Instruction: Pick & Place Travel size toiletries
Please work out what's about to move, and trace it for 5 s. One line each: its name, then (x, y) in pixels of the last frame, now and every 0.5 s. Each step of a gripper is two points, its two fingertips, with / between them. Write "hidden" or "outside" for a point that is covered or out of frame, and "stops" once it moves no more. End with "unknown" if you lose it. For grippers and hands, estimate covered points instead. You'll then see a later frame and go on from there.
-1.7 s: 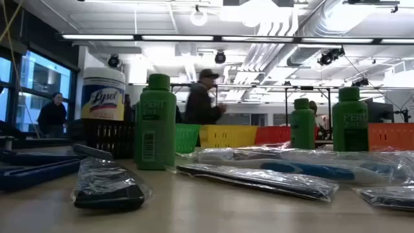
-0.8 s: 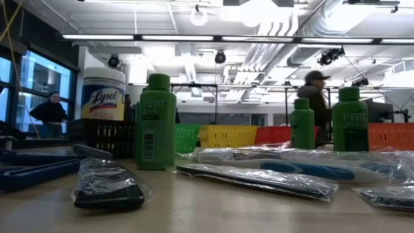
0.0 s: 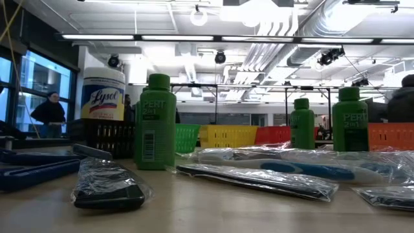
robot's left gripper: outside outside (157, 13)/(157, 12) (164, 24)/(164, 19) (165, 21)/(166, 15) (166, 19)/(167, 13) (166, 15)/(167, 9) (166, 14)/(167, 8) stops
robot's right gripper: outside outside outside outside outside (297, 1)/(297, 1) outside outside outside outside outside

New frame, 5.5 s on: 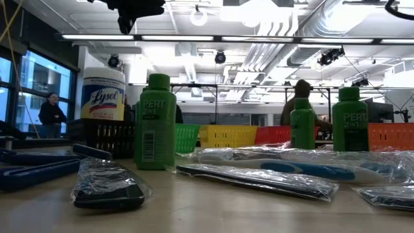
green Pert shampoo bottle: hidden hidden hidden hidden hidden (370, 85) hidden (343, 123) hidden hidden hidden
orange plastic basket: (380, 137) (380, 137) (380, 137) (380, 137) (380, 137) (380, 137) (380, 137) (379, 137) (374, 137) stops
robot's right gripper: outside outside outside outside outside (369, 75)/(375, 77) (358, 106)/(356, 105) (351, 111)/(348, 111) (349, 116)/(346, 116) (347, 120)/(343, 119) (351, 119)/(346, 118)

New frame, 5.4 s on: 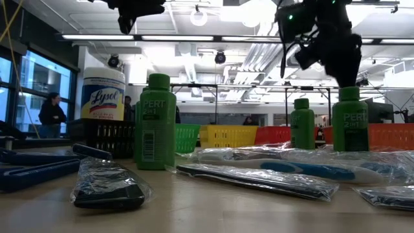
green Pert shampoo bottle: (350, 122) (350, 122) (350, 122) (350, 122) (350, 122) (350, 122) (350, 122) (355, 122) (370, 105) (383, 66) (391, 74)
robot's right gripper: (352, 96)/(351, 97) (355, 51)/(355, 61) (359, 35)/(348, 47) (373, 73)/(355, 90) (348, 86)/(335, 99) (349, 108)/(337, 117) (350, 119)/(339, 125) (352, 120)/(345, 123) (366, 103)/(361, 107) (387, 54)/(385, 58) (391, 76)/(395, 76)

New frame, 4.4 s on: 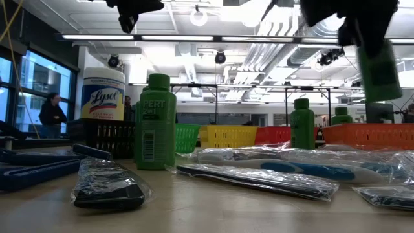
green Pert shampoo bottle: (377, 65) (398, 67) (372, 91) (367, 103) (362, 115) (359, 122) (357, 127) (356, 131) hidden hidden hidden
robot's right gripper: (374, 59)/(372, 64) (392, 66)/(395, 67) (365, 85)/(371, 84) (355, 108)/(363, 107) (353, 118)/(362, 117) (347, 117)/(357, 117) (345, 117)/(358, 116) (347, 118)/(360, 117) (313, 75)/(322, 81) (306, 62)/(311, 69) (295, 80)/(311, 94)

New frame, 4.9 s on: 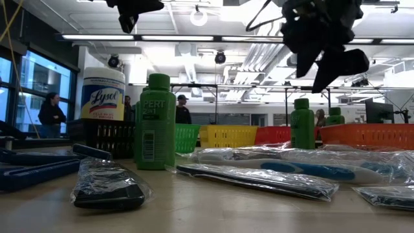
green Pert shampoo bottle: (302, 126) (302, 126) (302, 126) (302, 126) (302, 126) (302, 126) (302, 126) (310, 120) (351, 81) (377, 93) (387, 114)
robot's right gripper: (299, 79)/(313, 93) (289, 73)/(304, 86) (303, 78)/(316, 83) (298, 93)/(312, 95) (288, 94)/(309, 96) (287, 105)/(310, 108) (294, 124)/(314, 124) (308, 120)/(315, 120) (349, 69)/(356, 69) (385, 89)/(393, 86) (383, 108)/(392, 105)

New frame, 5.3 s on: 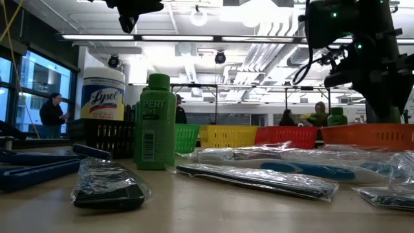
robot's left gripper: (165, 8)/(165, 0) (165, 8)/(165, 0) (165, 8)/(165, 0) (157, 17)/(156, 10) (153, 53)/(152, 48) (125, 87)/(106, 74) (142, 112)/(127, 106) (154, 109)/(143, 104) (164, 114)/(156, 107) (165, 124)/(157, 119) (163, 127)/(159, 124)
robot's right gripper: (388, 118)/(397, 116) (380, 125)/(401, 120) (381, 108)/(406, 106) (361, 87)/(384, 92) (347, 72)/(365, 81) (347, 70)/(362, 80) (345, 69)/(360, 79) (345, 67)/(358, 78) (343, 67)/(356, 77) stops

